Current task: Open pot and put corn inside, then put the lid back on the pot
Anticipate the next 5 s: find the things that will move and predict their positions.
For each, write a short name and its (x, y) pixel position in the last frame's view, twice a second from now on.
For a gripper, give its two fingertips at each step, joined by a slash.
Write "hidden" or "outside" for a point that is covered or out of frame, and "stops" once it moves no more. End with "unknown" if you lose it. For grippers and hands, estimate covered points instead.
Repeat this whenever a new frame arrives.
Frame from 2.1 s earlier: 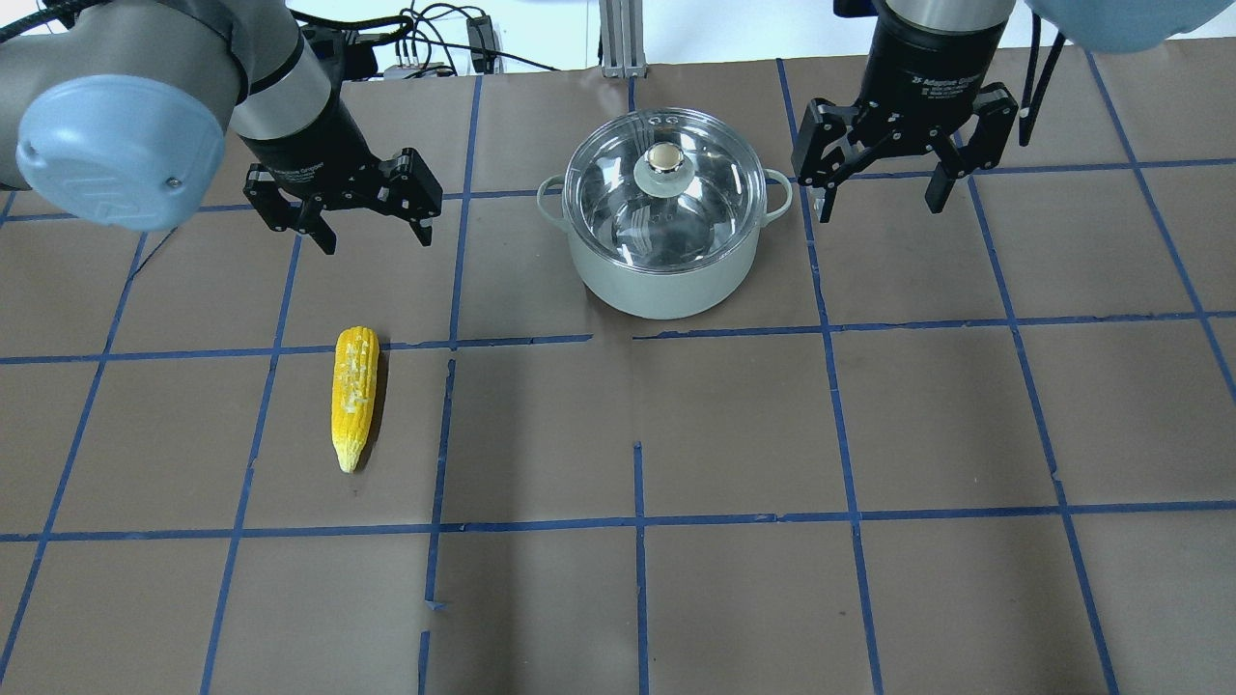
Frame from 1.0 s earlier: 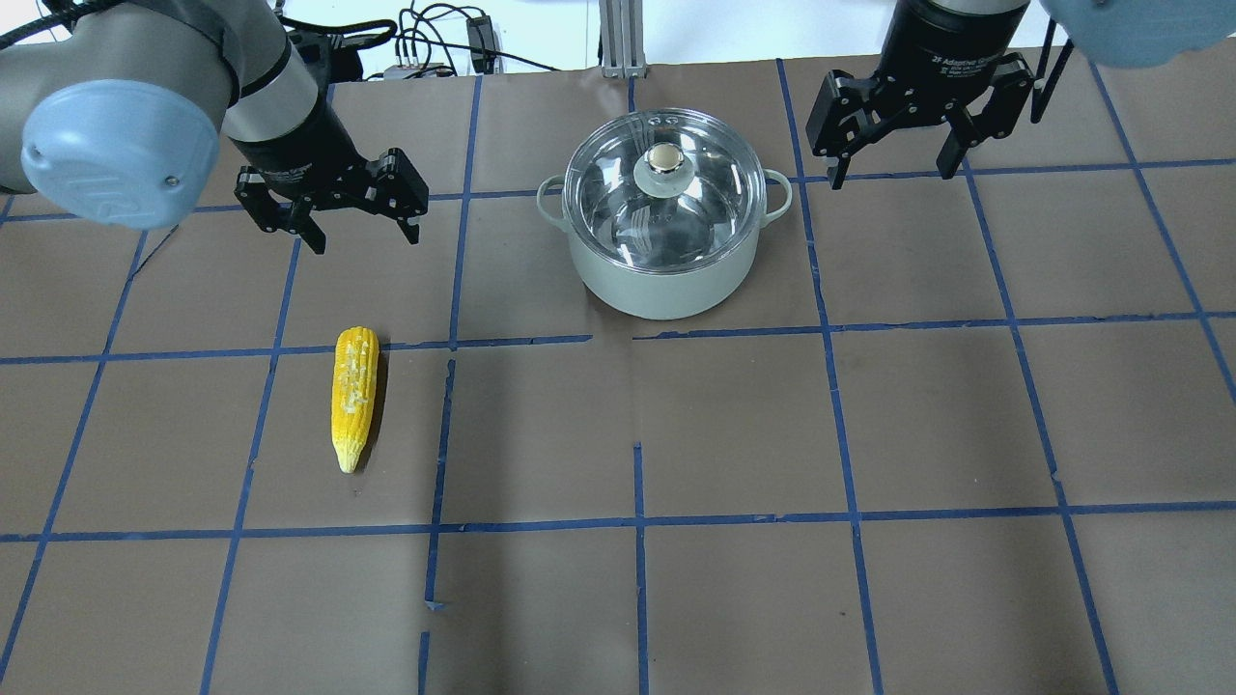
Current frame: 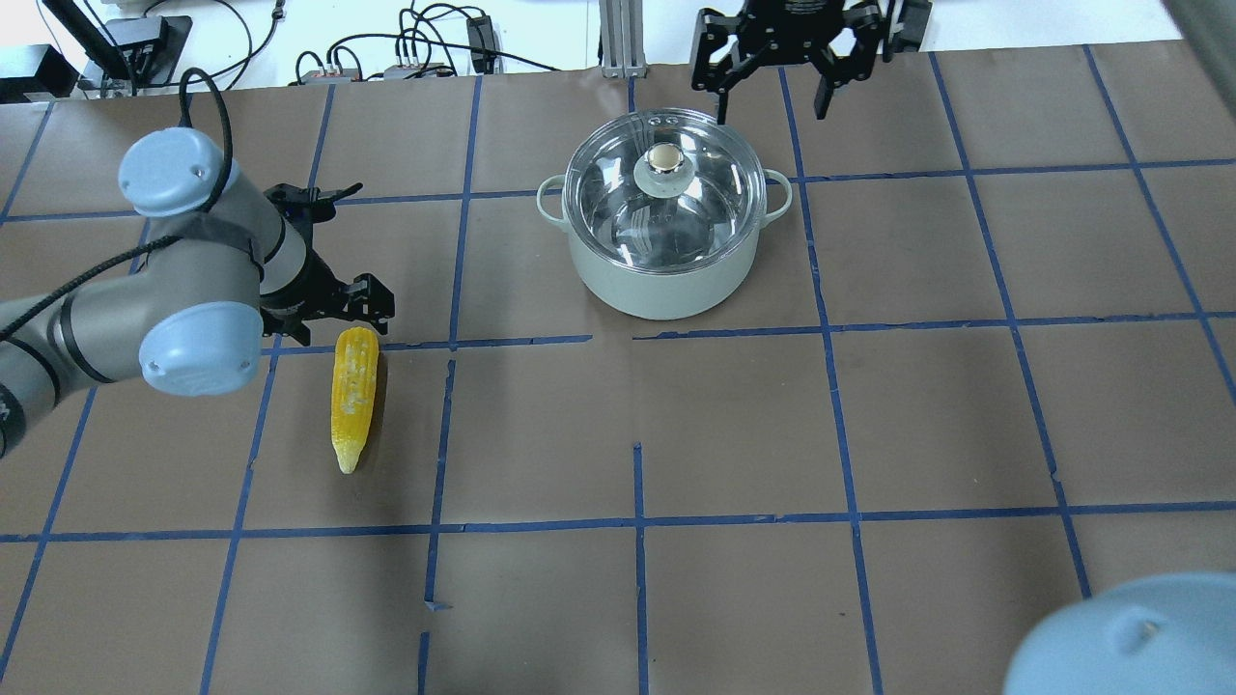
yellow corn cob: (353, 396) (355, 397) (357, 398) (357, 398) (357, 398) (357, 398) (353, 385) (348, 372) (360, 315) (473, 248) (556, 226)
glass pot lid: (664, 187) (664, 187) (664, 187) (664, 187) (666, 182) (670, 166) (756, 147) (850, 128) (920, 137) (951, 170) (964, 203)
robot's left gripper: (310, 336)/(381, 326) (331, 374)/(399, 365) (334, 378)/(401, 372) (332, 374)/(399, 368) (335, 377)/(401, 372) (332, 379)/(398, 374) (333, 380)/(382, 377) (346, 375)/(366, 372) (352, 293)/(369, 290) (471, 217)/(487, 213) (561, 208)/(577, 203)
robot's right gripper: (726, 121)/(816, 119) (640, 127)/(718, 127) (633, 150)/(704, 153) (624, 163)/(691, 165) (636, 172)/(680, 172) (645, 151)/(686, 152) (713, 107)/(755, 107) (829, 92)/(872, 89) (903, 118)/(945, 113) (932, 156)/(974, 150) (950, 192)/(994, 188)

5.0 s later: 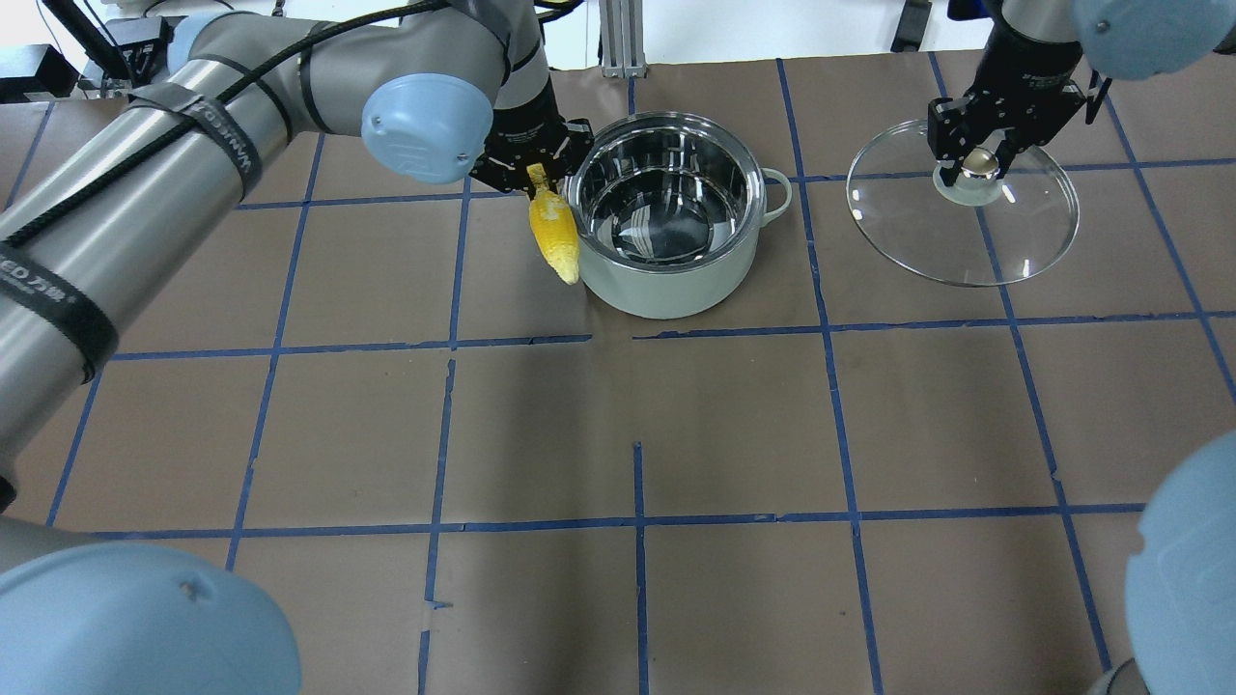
yellow corn cob: (552, 226) (596, 222) (632, 217) (652, 210) (666, 207) (671, 207) (649, 208) stops
glass pot lid: (964, 203) (968, 210) (971, 214) (971, 214) (971, 213) (971, 209) (953, 170) (860, 154) (744, 145) (667, 158) (660, 174)
robot's left gripper: (556, 206)/(572, 201) (590, 207)/(605, 202) (612, 194)/(627, 189) (647, 179)/(663, 176) (643, 179)/(671, 174) (616, 170)/(687, 161) (543, 179)/(617, 180) (407, 245)/(485, 242) (377, 227)/(458, 220) (347, 198)/(436, 191) (339, 199)/(431, 193)
robot's right gripper: (949, 191)/(993, 187) (953, 197)/(996, 193) (953, 197)/(996, 193) (953, 197)/(996, 193) (952, 197)/(996, 192) (953, 194)/(996, 189) (943, 157)/(989, 152) (829, 131)/(875, 129) (698, 119)/(741, 120) (640, 136)/(681, 138) (632, 157)/(673, 158)

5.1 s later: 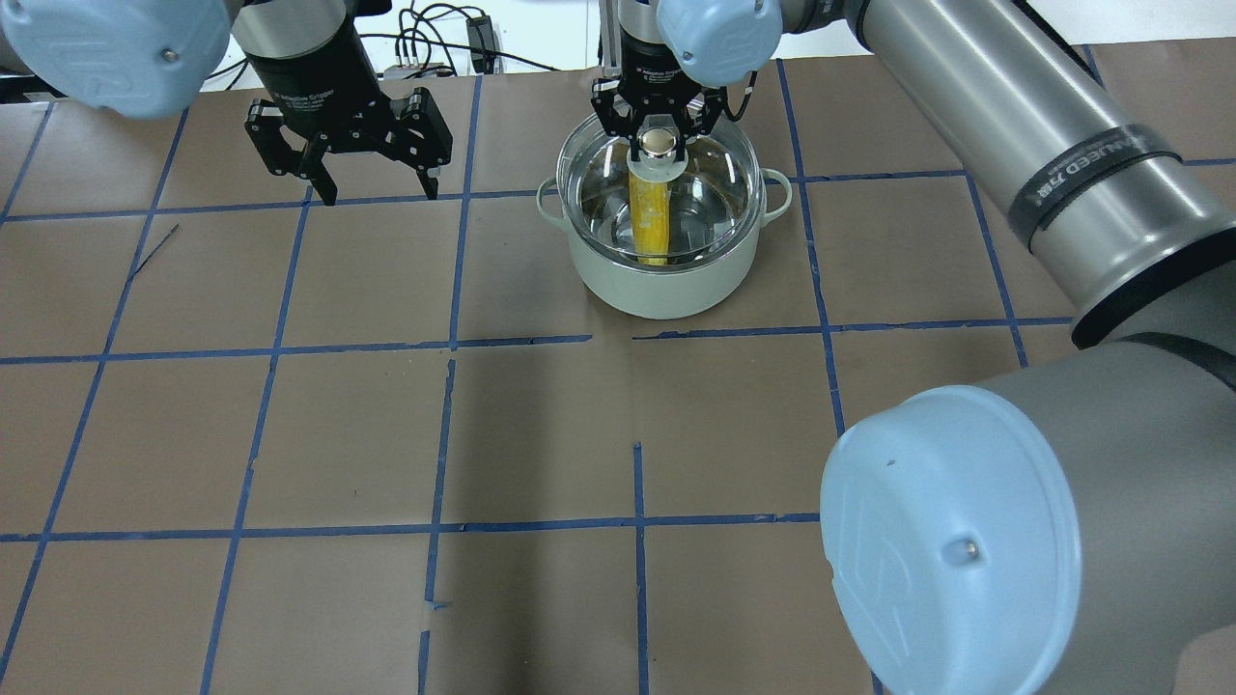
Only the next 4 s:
robot's left gripper: (338, 199)/(430, 193) (337, 201)/(429, 196) (338, 212)/(430, 206) (340, 212)/(431, 206) (343, 209)/(433, 203) (348, 215)/(437, 209) stops
robot's right gripper: (635, 156)/(675, 157) (639, 156)/(679, 157) (642, 159)/(683, 160) (641, 166)/(682, 167) (642, 154)/(685, 156) (642, 139)/(703, 141) (732, 133)/(811, 129) (801, 218)/(895, 213) (820, 224)/(918, 217)

